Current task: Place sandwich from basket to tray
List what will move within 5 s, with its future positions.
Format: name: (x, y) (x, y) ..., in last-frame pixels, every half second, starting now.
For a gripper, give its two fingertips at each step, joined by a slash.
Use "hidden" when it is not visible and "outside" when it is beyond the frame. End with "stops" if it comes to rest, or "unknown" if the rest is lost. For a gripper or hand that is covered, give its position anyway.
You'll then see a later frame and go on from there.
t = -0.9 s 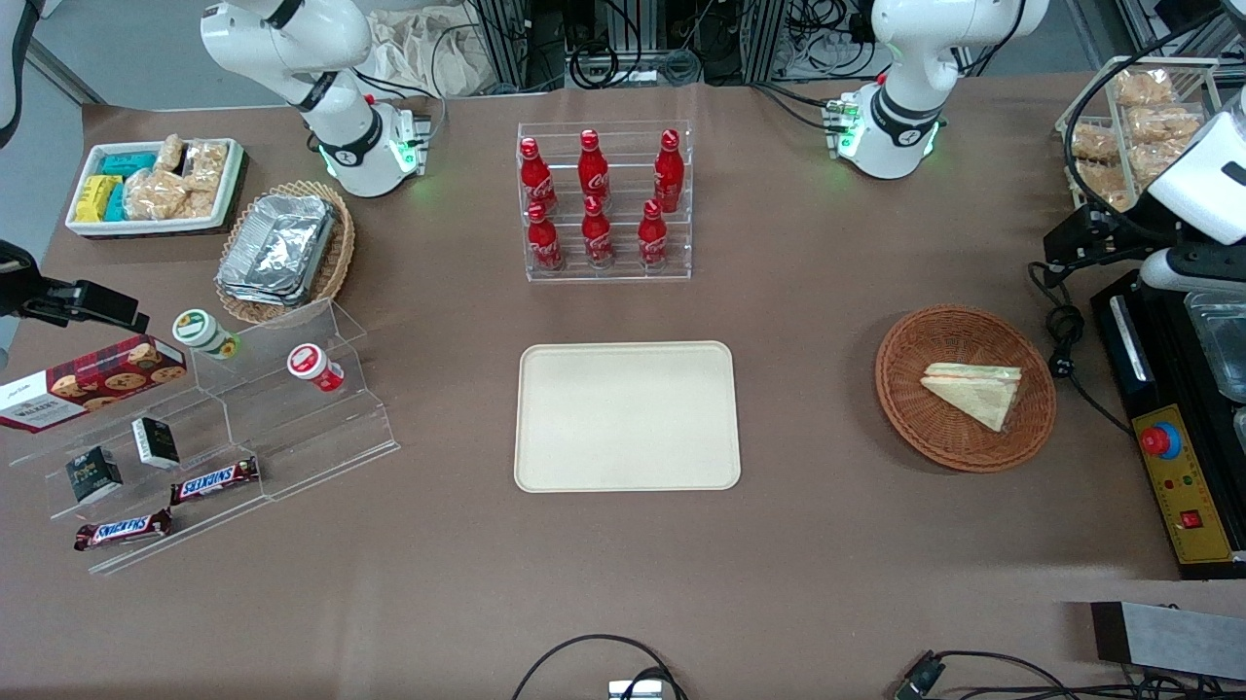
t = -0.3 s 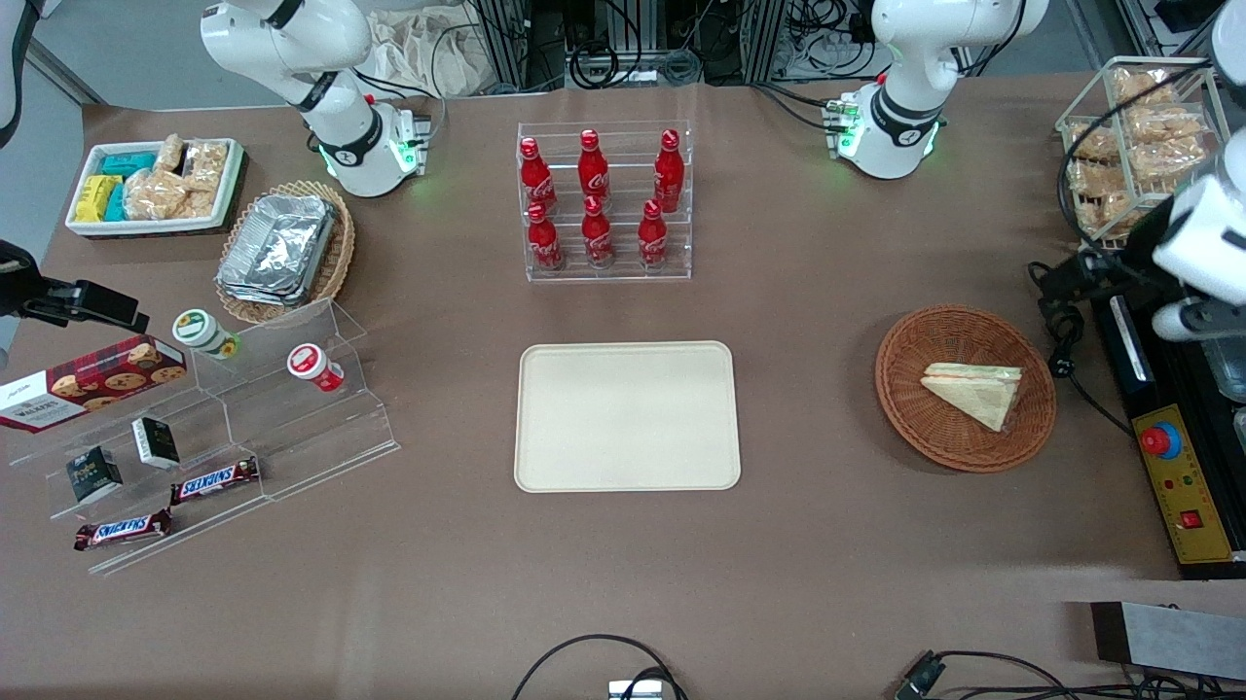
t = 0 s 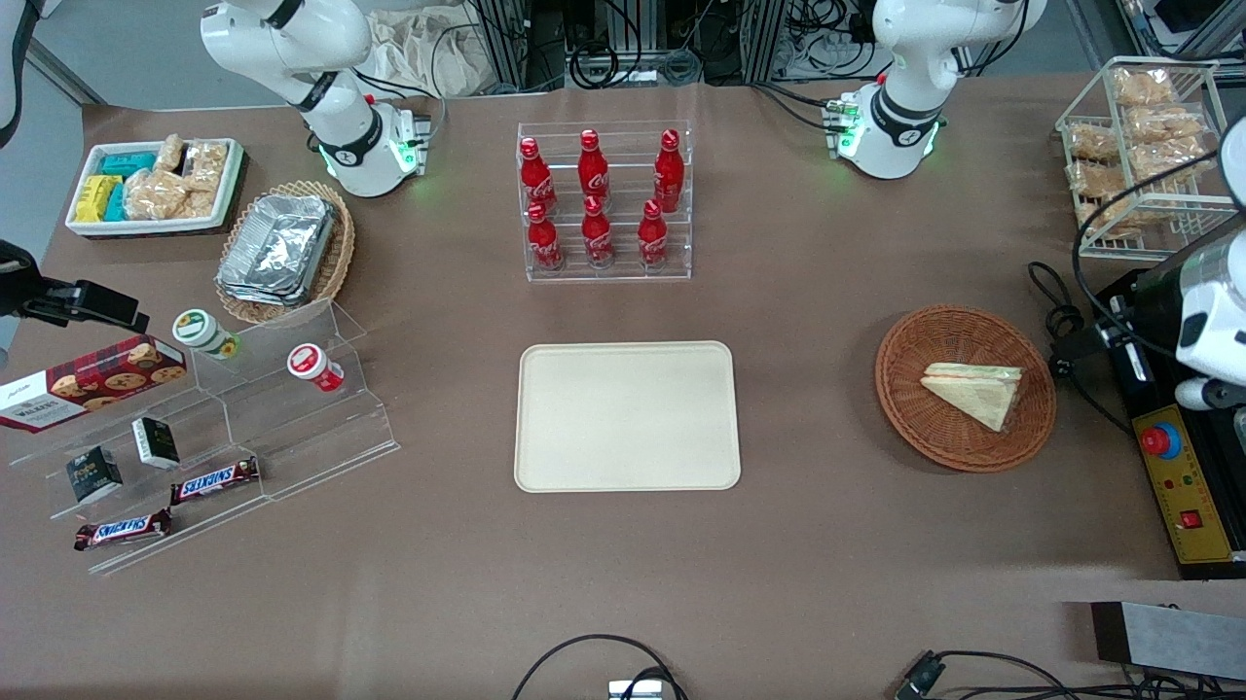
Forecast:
triangular sandwich: (979, 391) (979, 391) (979, 391) (979, 391) (979, 391) (978, 390) (964, 388) (903, 383) (842, 378) (779, 377) (707, 407)
gripper: (1057, 350)/(1122, 325) (1039, 386)/(1083, 350) (1018, 392)/(1049, 354) (1002, 393)/(1028, 356) (1000, 401)/(1023, 365) (989, 406)/(1008, 374) (987, 396)/(996, 384) (979, 355)/(989, 349) (885, 335)/(896, 332) (767, 356)/(779, 356) (701, 390)/(712, 391)

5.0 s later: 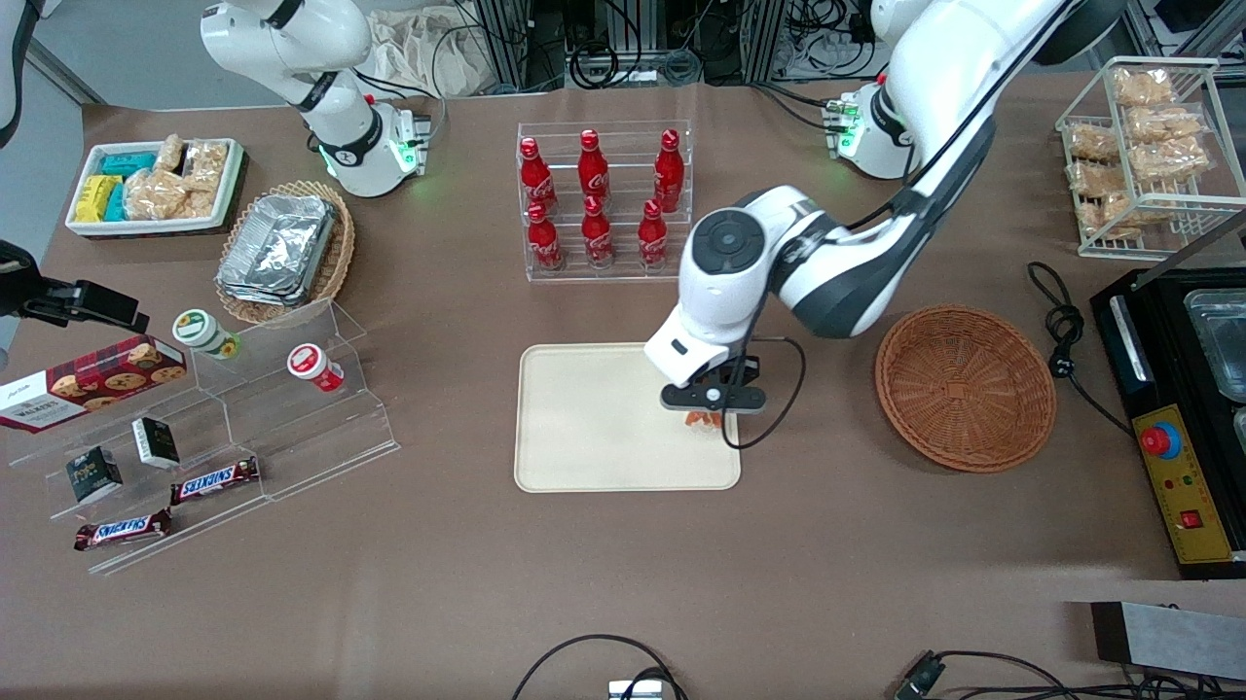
triangular sandwich: (705, 408) (686, 408) (680, 406) stops
gripper: (700, 391)/(711, 392) (680, 404)/(690, 405) (677, 403)/(686, 403) (674, 402)/(683, 402) (667, 407)/(688, 407) (652, 411)/(703, 411) (653, 418)/(706, 414) (671, 416)/(729, 403) (758, 428)/(821, 398) (941, 435)/(1013, 406) (1031, 392)/(1115, 383)

